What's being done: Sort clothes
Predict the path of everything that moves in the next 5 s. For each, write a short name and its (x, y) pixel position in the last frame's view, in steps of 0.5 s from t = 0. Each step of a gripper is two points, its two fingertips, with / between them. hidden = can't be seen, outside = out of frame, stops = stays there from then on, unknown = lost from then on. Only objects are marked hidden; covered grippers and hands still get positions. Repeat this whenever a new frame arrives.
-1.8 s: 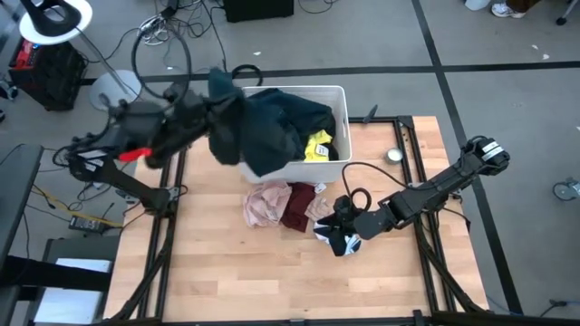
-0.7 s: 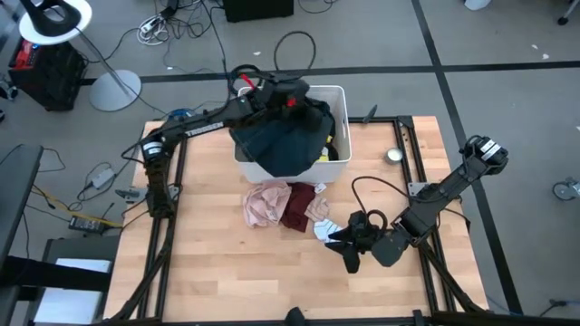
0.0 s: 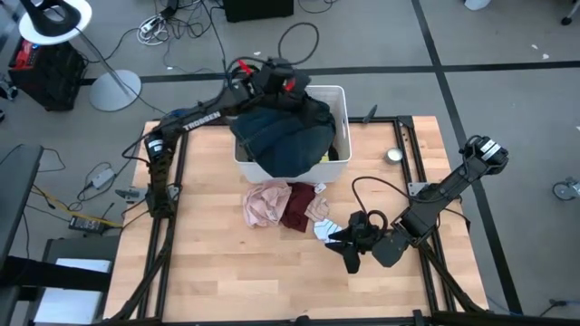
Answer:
dark blue jeans: (285, 133) (285, 133) (285, 133) (285, 133) (287, 132) (291, 130) (294, 129) stops
robot's left gripper: (323, 105)/(326, 108) (302, 121)/(304, 127) (262, 143)/(264, 150) (229, 169)/(229, 174) (216, 170)/(216, 176) (216, 170)/(216, 176) (216, 174)/(216, 180) (217, 174)/(216, 179) (220, 171)/(219, 177) (233, 185)/(233, 189) (225, 196)/(225, 196)
robot's right gripper: (326, 245)/(329, 238) (318, 237)/(321, 230) (305, 226)/(306, 221) (300, 179)/(300, 178) (277, 155)/(277, 155) (272, 141)/(272, 141) (292, 143)/(292, 143) (293, 138)/(293, 138) (313, 127)/(313, 127) (325, 174)/(325, 174) (328, 224)/(328, 224)

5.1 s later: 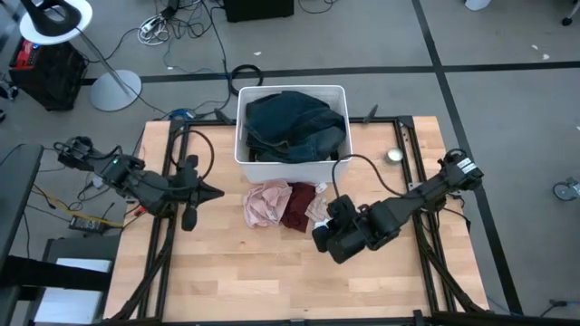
white striped sock: (337, 237) (337, 237) (337, 237) (336, 237) (333, 232) (322, 211) (316, 168) (311, 125) (314, 120) stops
robot's left gripper: (225, 194)/(225, 194) (224, 192)/(224, 192) (224, 189)/(224, 190) (225, 188)/(225, 188) (226, 184)/(226, 185) (225, 176)/(225, 176) (224, 168)/(224, 168) (237, 159)/(237, 159) (240, 157)/(240, 157) (233, 154)/(233, 154) (214, 155)/(214, 156)
robot's right gripper: (329, 225)/(329, 224) (327, 225)/(334, 221) (327, 235)/(335, 227) (343, 242)/(348, 236) (348, 240)/(348, 240) (331, 215)/(331, 215) (313, 161)/(313, 161) (307, 112)/(310, 109) (321, 124)/(327, 115) (302, 171)/(305, 159) (287, 186)/(289, 173)

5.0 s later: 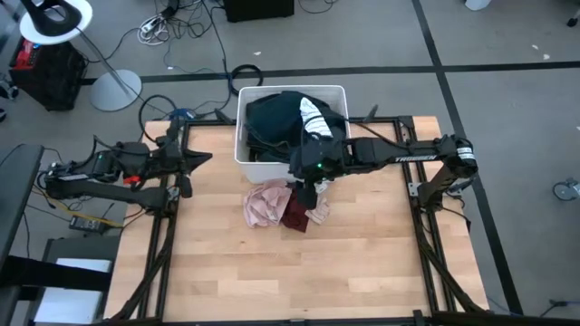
pink satin garment: (266, 204) (266, 204) (266, 204) (263, 207) (265, 191) (277, 141) (291, 110) (301, 119) (306, 122) stops
robot's left gripper: (214, 155)/(214, 156) (208, 160)/(208, 160) (208, 162)/(208, 162) (208, 164)/(208, 164) (208, 160)/(208, 160) (240, 171)/(240, 171) (264, 178)/(264, 179) (276, 181)/(277, 186) (285, 182)/(287, 190) (280, 188)/(281, 197) (263, 188)/(265, 197)
robot's right gripper: (287, 186)/(289, 173) (276, 206)/(277, 193) (274, 209)/(274, 198) (273, 207)/(273, 206) (269, 181)/(269, 181) (273, 94)/(273, 94) (296, 89)/(297, 89) (306, 105)/(312, 98) (352, 100)/(361, 89) (367, 106)/(376, 96) (368, 118)/(378, 110)

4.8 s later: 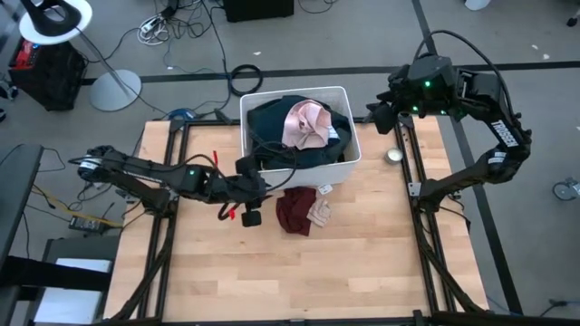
maroon garment: (296, 210) (296, 210) (296, 210) (297, 211) (296, 211) (293, 204) (289, 178) (271, 122) (270, 123) (275, 131) (275, 133)
beige patterned sock: (318, 212) (318, 212) (318, 212) (318, 212) (319, 212) (322, 210) (333, 204) (339, 201) stops
robot's left gripper: (271, 186)/(272, 195) (254, 210)/(257, 219) (276, 226)/(281, 232) (296, 216)/(301, 220) (301, 213)/(301, 213) (289, 207)/(289, 207) (281, 155)/(281, 155) (263, 72)/(263, 72) (276, 95)/(277, 96) (273, 110)/(277, 118) (255, 116)/(257, 125)
robot's right gripper: (367, 108)/(376, 99) (369, 129)/(379, 122) (371, 142)/(378, 132) (376, 149)/(381, 137) (389, 145)/(394, 133) (392, 160)/(397, 149) (374, 197)/(379, 190) (352, 219)/(356, 212) (336, 214)/(342, 208) (331, 205)/(338, 202) (341, 208)/(348, 206)

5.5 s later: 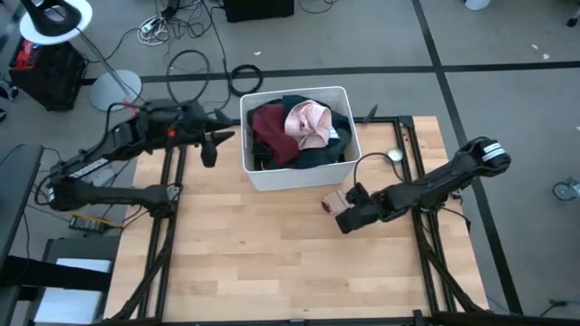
beige patterned sock: (340, 200) (332, 207) (323, 209) (314, 192) hidden (303, 159) (276, 120) (280, 132) (284, 135) (288, 131) (290, 130)
robot's left gripper: (232, 125)/(235, 132) (227, 126)/(231, 132) (229, 126)/(232, 133) (225, 110)/(229, 117) (225, 115)/(230, 123) (226, 128)/(229, 137) (223, 137)/(226, 145) (213, 143)/(216, 151) (210, 137)/(213, 146) stops
robot's right gripper: (344, 215)/(351, 211) (332, 202)/(344, 195) (316, 215)/(317, 214) (310, 185)/(310, 185) (335, 179)/(335, 179) (304, 154)/(304, 154) (277, 116)/(277, 116) (276, 139)/(276, 138) (281, 129)/(282, 128) (304, 124)/(307, 119) (312, 134)/(315, 129)

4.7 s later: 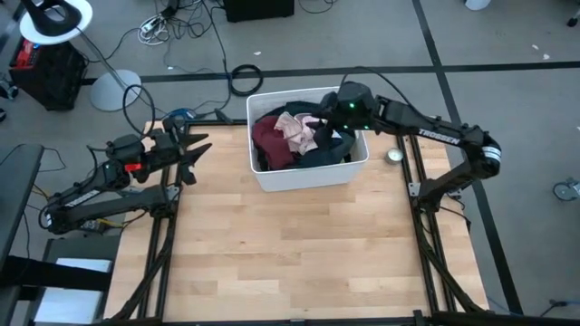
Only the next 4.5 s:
white striped sock: (325, 126) hidden hidden hidden hidden hidden hidden (317, 136) stops
maroon garment: (273, 141) (272, 142) (266, 138) stops
robot's left gripper: (209, 135)/(213, 143) (210, 135)/(213, 144) (210, 136)/(213, 144) (210, 136)/(213, 145) (210, 136)/(213, 145) (210, 135)/(212, 144) (208, 133)/(211, 141) (220, 160)/(219, 168) (231, 176)/(229, 185) (230, 180)/(229, 188)
robot's right gripper: (306, 125)/(310, 117) (319, 145)/(319, 145) (307, 147)/(307, 147) (311, 142)/(311, 142) (312, 148)/(312, 148) (316, 127)/(316, 127) (320, 126)/(320, 125) (328, 175)/(328, 175) (321, 207)/(321, 207) (331, 210)/(331, 210)

